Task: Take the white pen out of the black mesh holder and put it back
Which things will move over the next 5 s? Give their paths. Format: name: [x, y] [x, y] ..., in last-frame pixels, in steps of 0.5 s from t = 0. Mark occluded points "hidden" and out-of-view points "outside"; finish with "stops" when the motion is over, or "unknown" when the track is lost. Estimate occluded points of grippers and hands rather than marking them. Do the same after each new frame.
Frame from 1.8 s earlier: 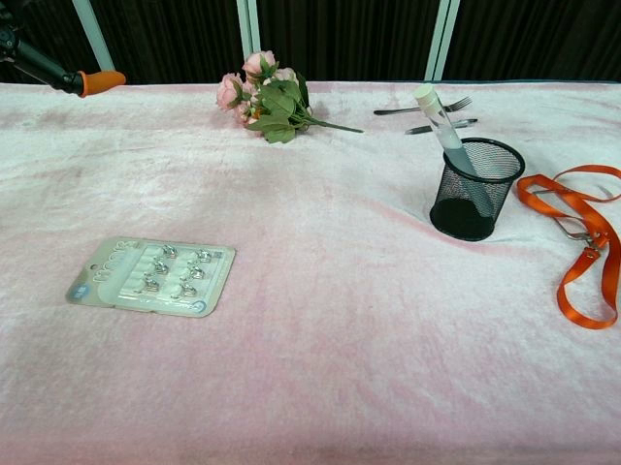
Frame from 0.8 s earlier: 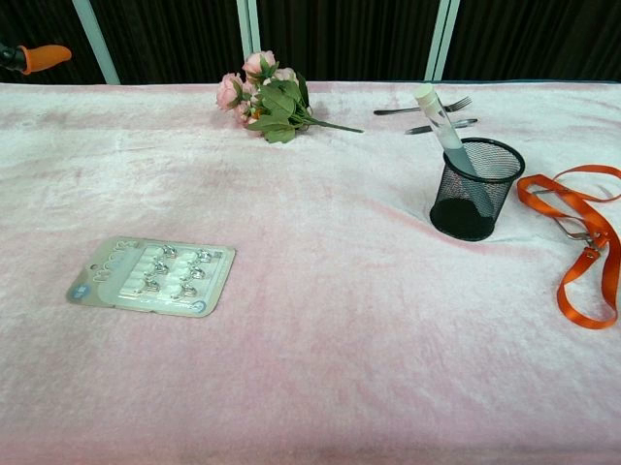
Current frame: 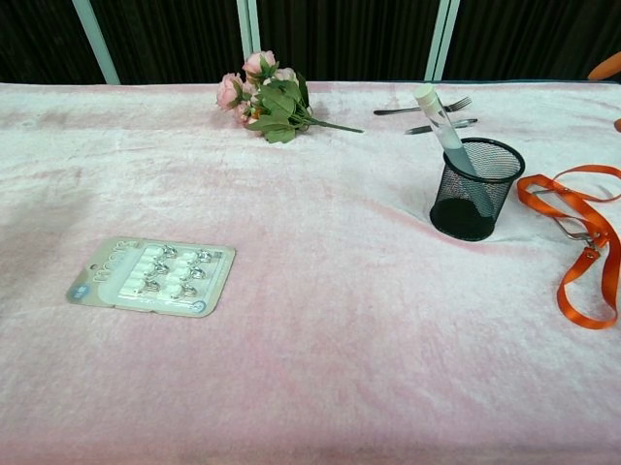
white-capped clear tube (pen): [454, 150] [454, 150] [454, 150] [454, 150] [453, 150] [451, 151] [463, 139] [471, 95] hidden hidden hidden
robot's right hand: [607, 135] [519, 144] [469, 164] [462, 168] [458, 174] [454, 178] [462, 167] [467, 127] [456, 26] outside outside

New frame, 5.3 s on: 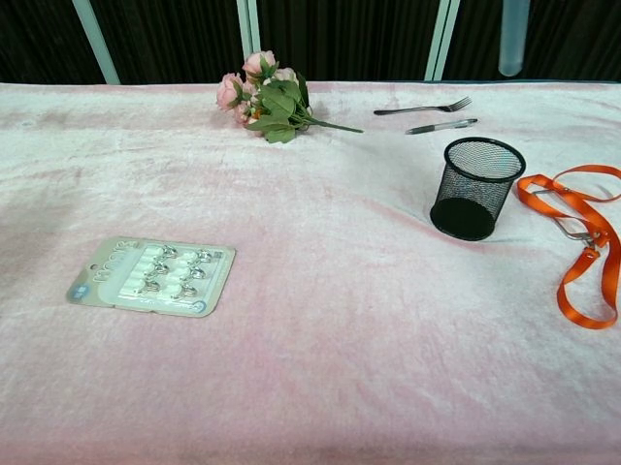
white-capped clear tube (pen): [514, 21] [591, 23] [423, 8] [489, 9] [618, 60] [450, 21] [619, 60] [499, 19] [555, 19] hidden hidden
robot's right hand: [501, 3] [574, 44] outside outside [616, 26] outside outside outside outside outside outside

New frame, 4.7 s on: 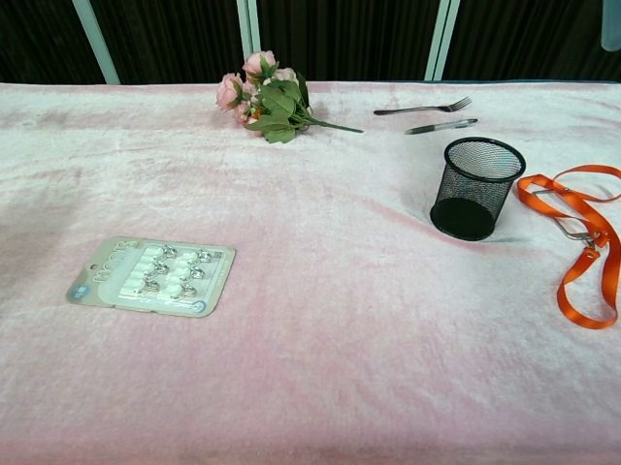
white-capped clear tube (pen): [613, 17] hidden [526, 2] [523, 14] [506, 27] [503, 45] [498, 69] [487, 96] [479, 120] [474, 143] [462, 150]
robot's right hand: outside outside outside [568, 27] [498, 45] [484, 77] [492, 102] [478, 134] [477, 154] [475, 172] [479, 177]

